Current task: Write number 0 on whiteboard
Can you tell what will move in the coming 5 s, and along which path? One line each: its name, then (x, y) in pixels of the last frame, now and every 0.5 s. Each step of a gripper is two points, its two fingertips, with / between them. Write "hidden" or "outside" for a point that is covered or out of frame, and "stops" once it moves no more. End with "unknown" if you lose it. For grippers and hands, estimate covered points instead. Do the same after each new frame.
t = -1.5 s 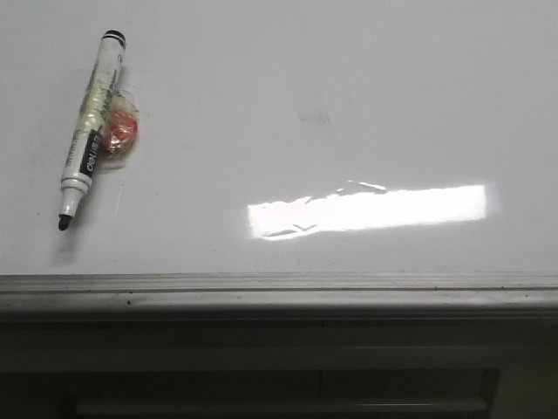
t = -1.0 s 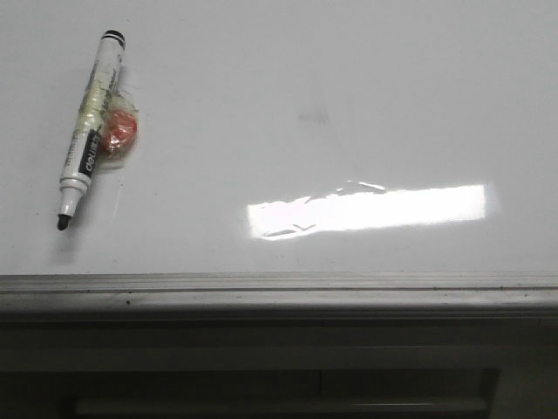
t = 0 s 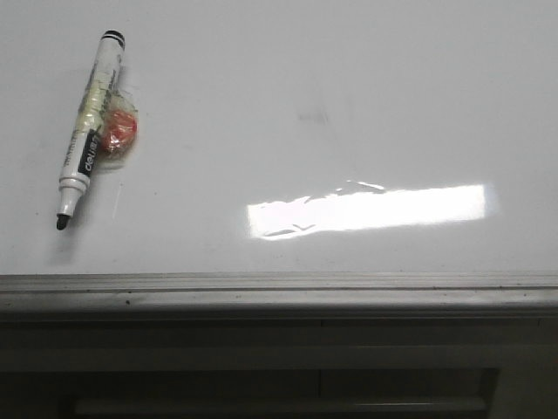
white marker with taped red magnet: (95, 127) (95, 127) (95, 127) (95, 127) (97, 127) (99, 127) (99, 127) (99, 127) (99, 128) (126, 109) (191, 60)
left gripper: outside outside outside (42, 69)/(0, 87) (63, 127)/(28, 137) (85, 186)/(55, 187) (89, 197)/(61, 197) (89, 197)/(61, 197) (93, 197)/(63, 197) (116, 181)/(92, 173) (159, 143)/(155, 111)

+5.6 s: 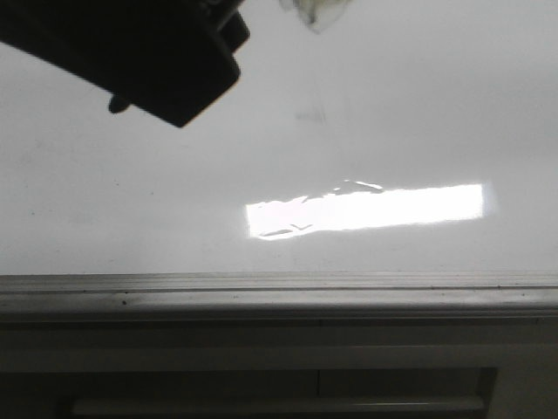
white marker with taped red magnet: (270, 0) (270, 0) (257, 0) (343, 0) (500, 0) (532, 0) (532, 0) (543, 0) hidden hidden (523, 0)
left gripper: (209, 99)/(232, 37) (209, 99)/(232, 37) (194, 119)/(216, 58) outside outside outside outside outside outside outside outside

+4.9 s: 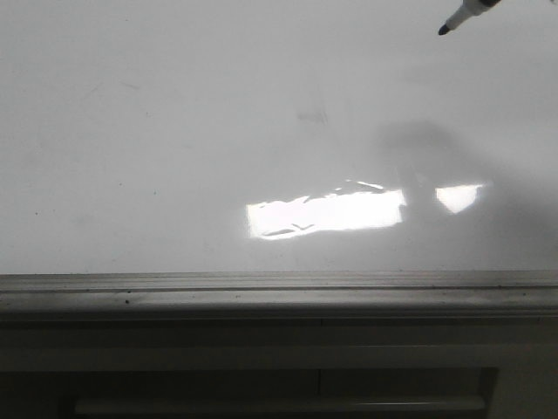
white marker with taped red magnet: (532, 0) (488, 9) (457, 33) (479, 82) (529, 91) (541, 65) (511, 43) (487, 19) hidden (0, 0) hidden
right gripper: outside outside (475, 21)/(483, 4) (505, 72)/(512, 42) (543, 96)/(548, 66) outside (541, 33)/(547, 11) (520, 17)/(527, 0) outside outside outside

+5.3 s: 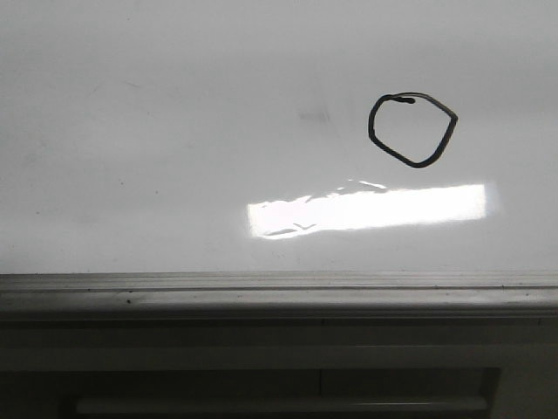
white marker with taped red magnet: hidden (132, 36) (199, 46) (201, 40) (209, 88) (212, 104) stops
left gripper: outside (217, 123)/(189, 134) (223, 108)/(198, 120) (228, 99)/(203, 112) (240, 92)/(195, 110) (251, 68)/(160, 111) outside outside outside outside outside

